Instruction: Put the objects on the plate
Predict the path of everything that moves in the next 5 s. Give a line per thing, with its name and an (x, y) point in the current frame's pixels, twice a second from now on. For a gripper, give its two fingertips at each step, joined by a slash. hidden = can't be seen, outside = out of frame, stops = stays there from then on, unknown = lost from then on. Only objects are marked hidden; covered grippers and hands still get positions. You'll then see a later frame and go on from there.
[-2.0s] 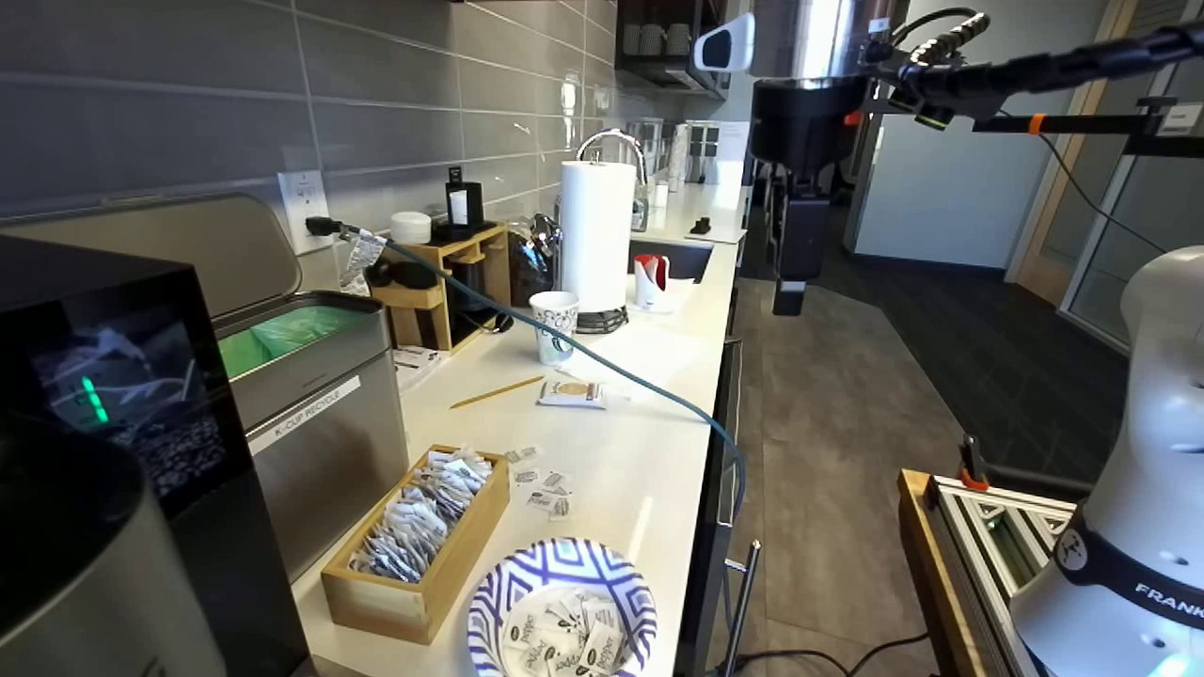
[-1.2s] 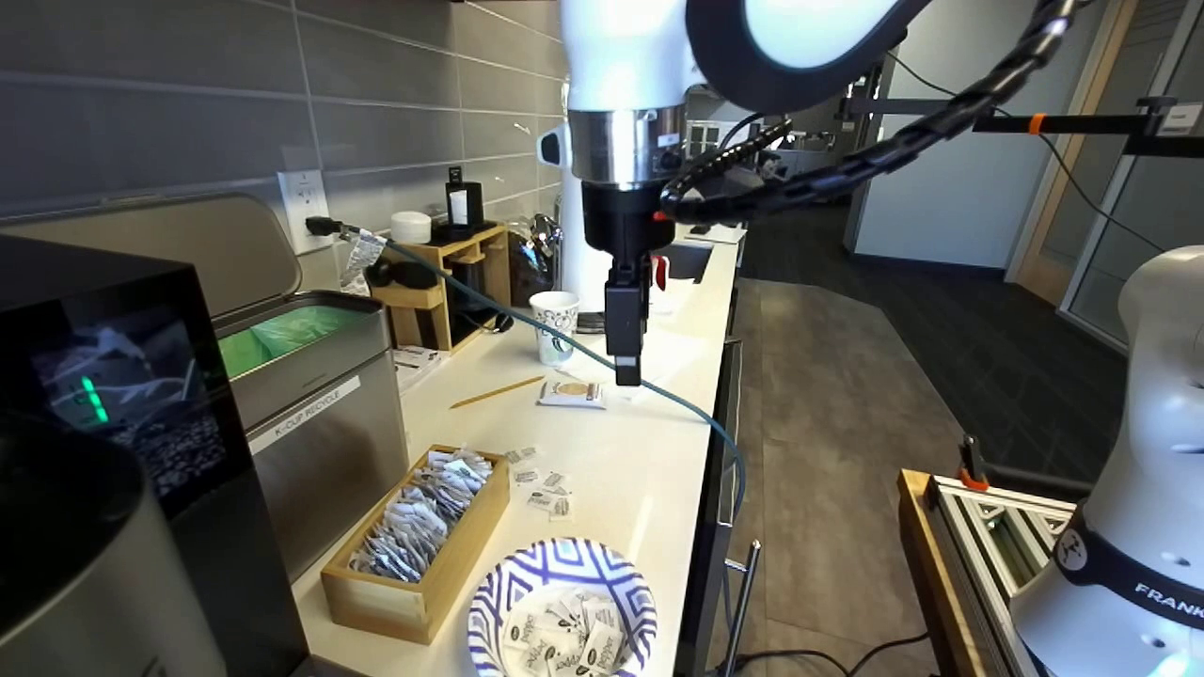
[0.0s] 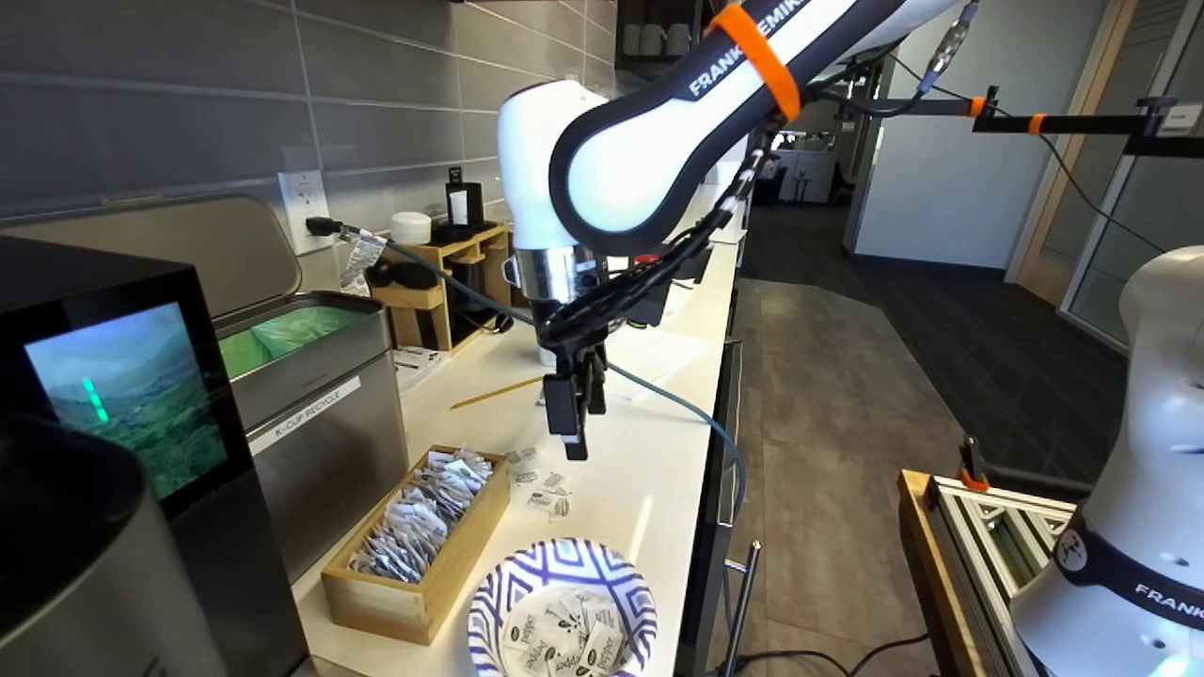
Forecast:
small white packet: (540, 498) (540, 498) (540, 498) (540, 498) hidden hidden hidden hidden hidden (565, 485) (596, 480)
small white packet: (553, 480) (553, 480) (553, 480) (553, 480) (553, 480) (553, 480) (553, 480) (557, 481) (560, 482) (569, 485) (583, 487)
gripper: (597, 412)/(581, 455) (584, 421)/(566, 464) (600, 455)/(577, 494) (593, 451)/(569, 491) (598, 460)/(577, 504) (586, 460)/(565, 507) (566, 458)/(544, 510) (560, 466)/(537, 515) (558, 471)/(545, 498) (564, 480)/(560, 485) (599, 474)/(598, 479)

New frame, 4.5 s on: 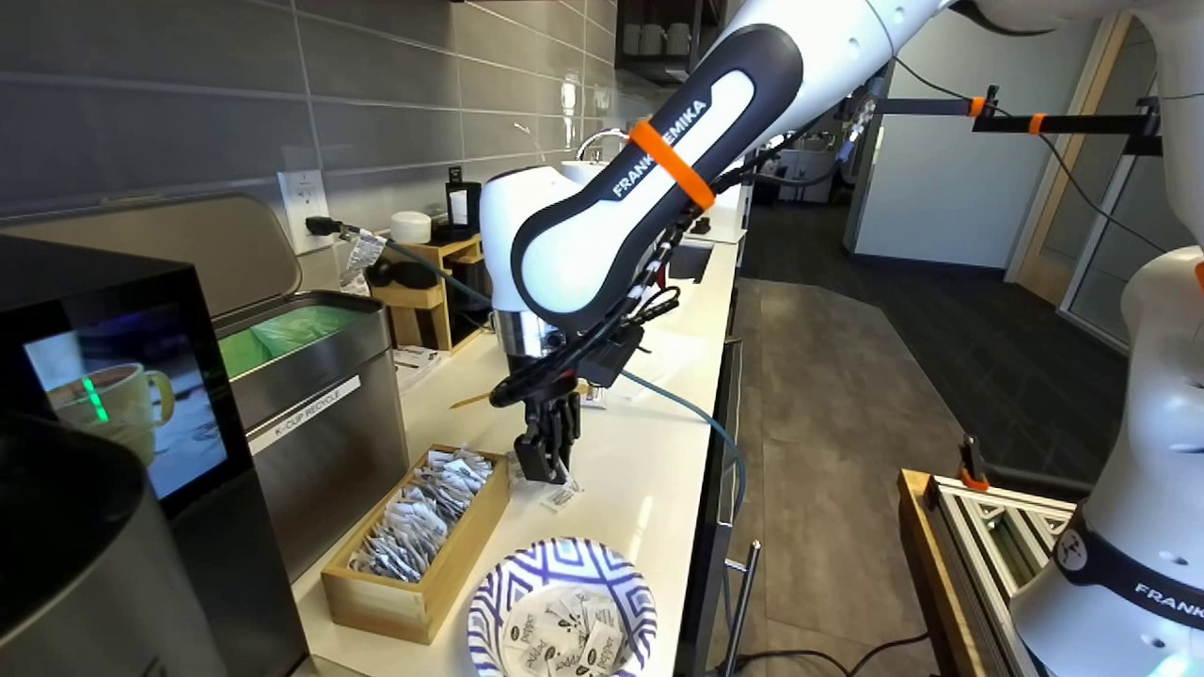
small white packet: (563, 485) (595, 480) (608, 480) (595, 524) (582, 569) (570, 611) stops
gripper: (563, 479)/(559, 485) (597, 474)/(595, 480) (597, 477)/(599, 483) (599, 511)/(606, 518) (573, 525)/(586, 534) (554, 484)/(597, 516) (570, 428)/(587, 463) (572, 449)/(564, 485) (566, 439)/(545, 479) (580, 453)/(552, 499) (589, 463)/(562, 505)

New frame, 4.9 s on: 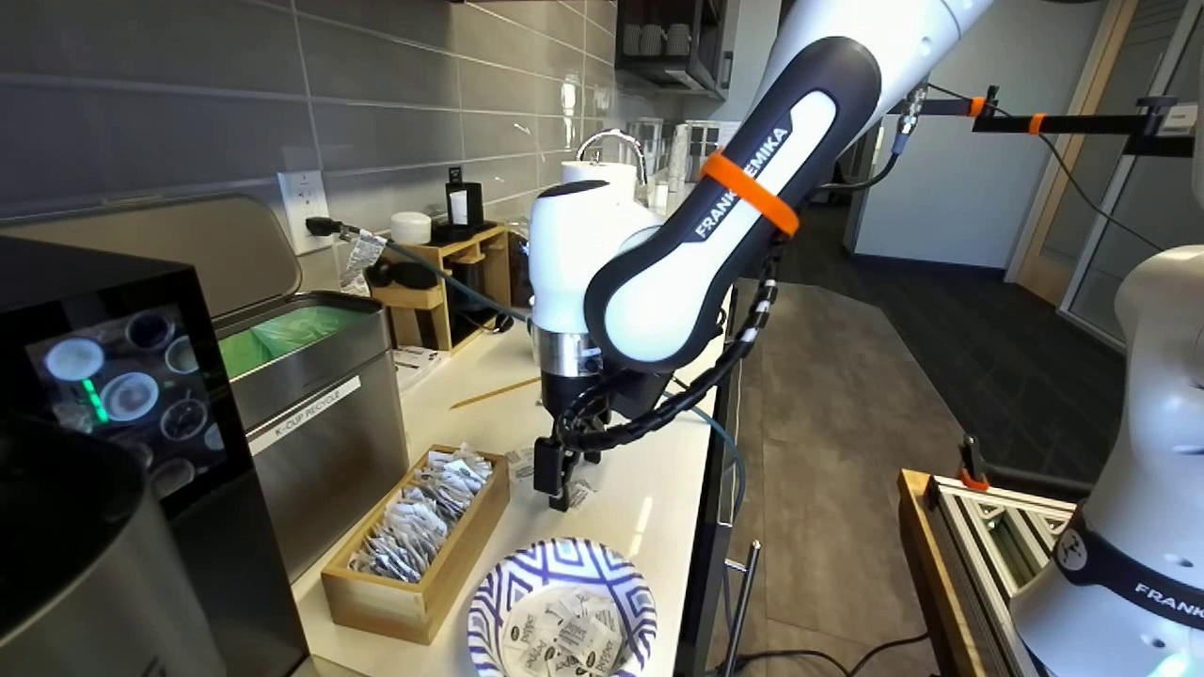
small white packet: (572, 498) (577, 486) (577, 477) (575, 473) (572, 492) (569, 517) (570, 603) (570, 630) stops
gripper: (591, 460)/(562, 505) (576, 478)/(563, 497) (572, 479)/(571, 480) (568, 479)/(567, 480) (561, 499)/(561, 500) (563, 522)/(564, 523) (540, 526)/(570, 544) (530, 459)/(563, 501) (547, 431)/(548, 474) (548, 418)/(534, 461) (526, 427)/(507, 470)

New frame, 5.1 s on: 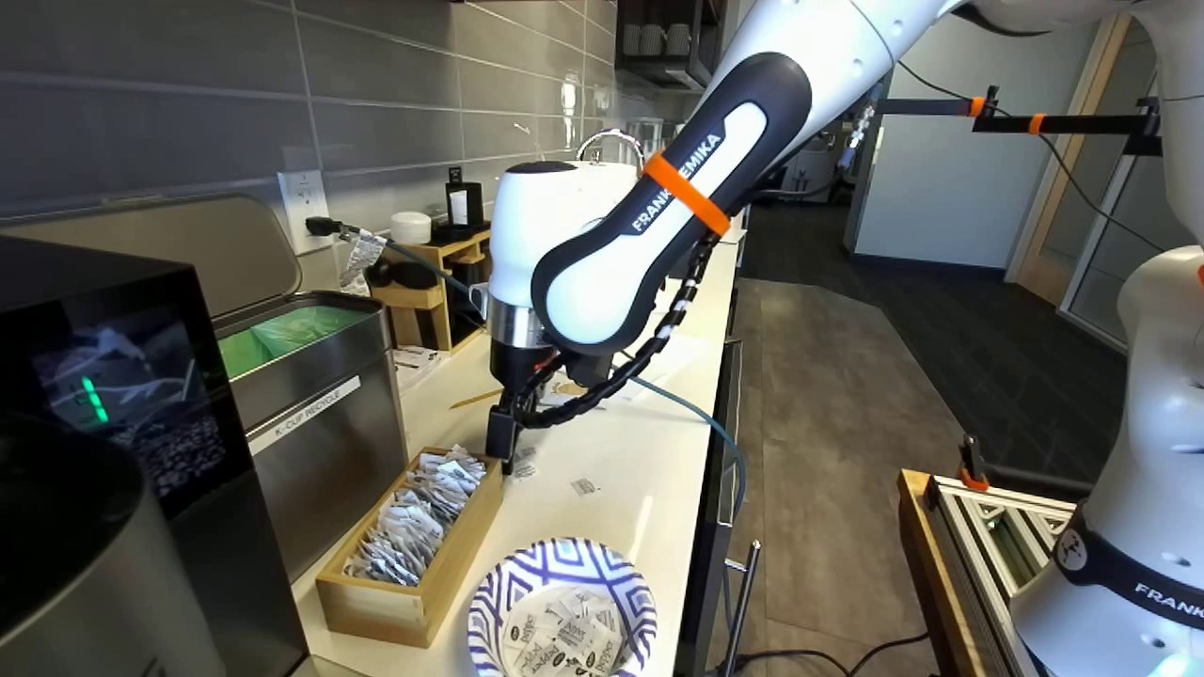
small white packet: (525, 474) (523, 473) (522, 472) (521, 472) (520, 470) (518, 470) (523, 463) (524, 452) (540, 454) (566, 464) (578, 481)
gripper: (526, 425)/(506, 469) (526, 426)/(507, 468) (534, 432)/(542, 472) (517, 444)/(534, 486) (514, 434)/(529, 475) (511, 443)/(526, 483) (507, 445)/(516, 477) (510, 449)/(512, 457) (528, 460)/(528, 461) (552, 472)/(553, 473) (562, 490)/(563, 492)

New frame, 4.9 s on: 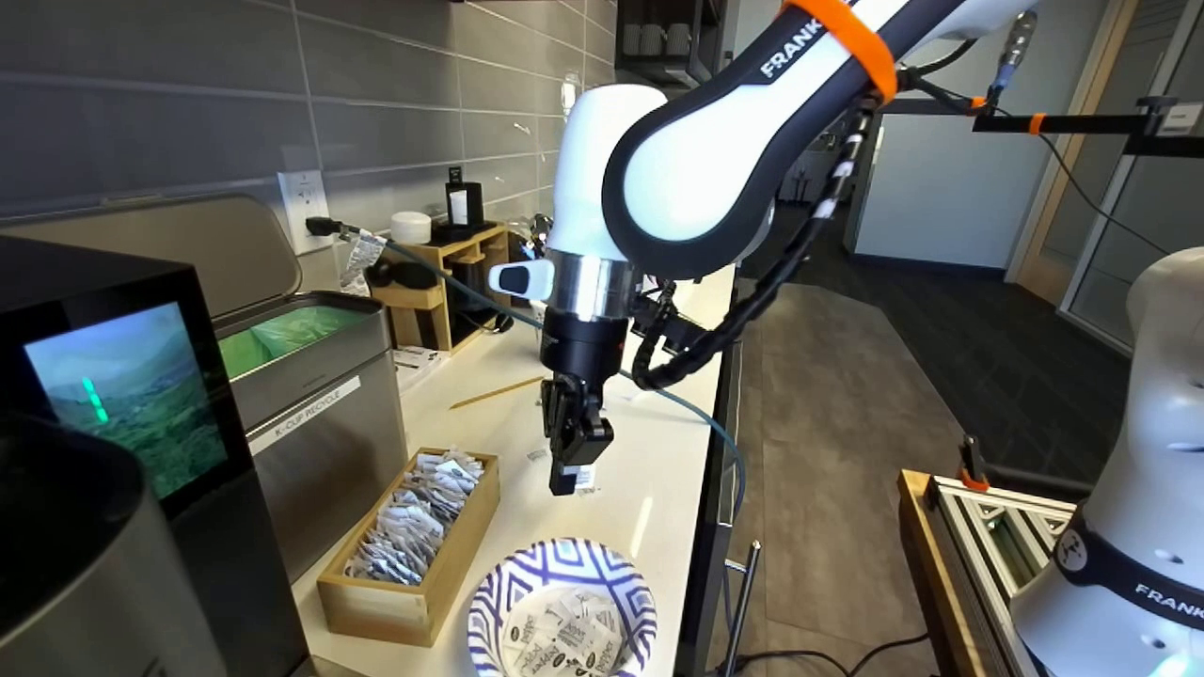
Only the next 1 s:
small white packet: (579, 478) (569, 508) (559, 619)
gripper: (562, 488)/(563, 490) (550, 518)/(551, 520) (535, 524)/(566, 553)

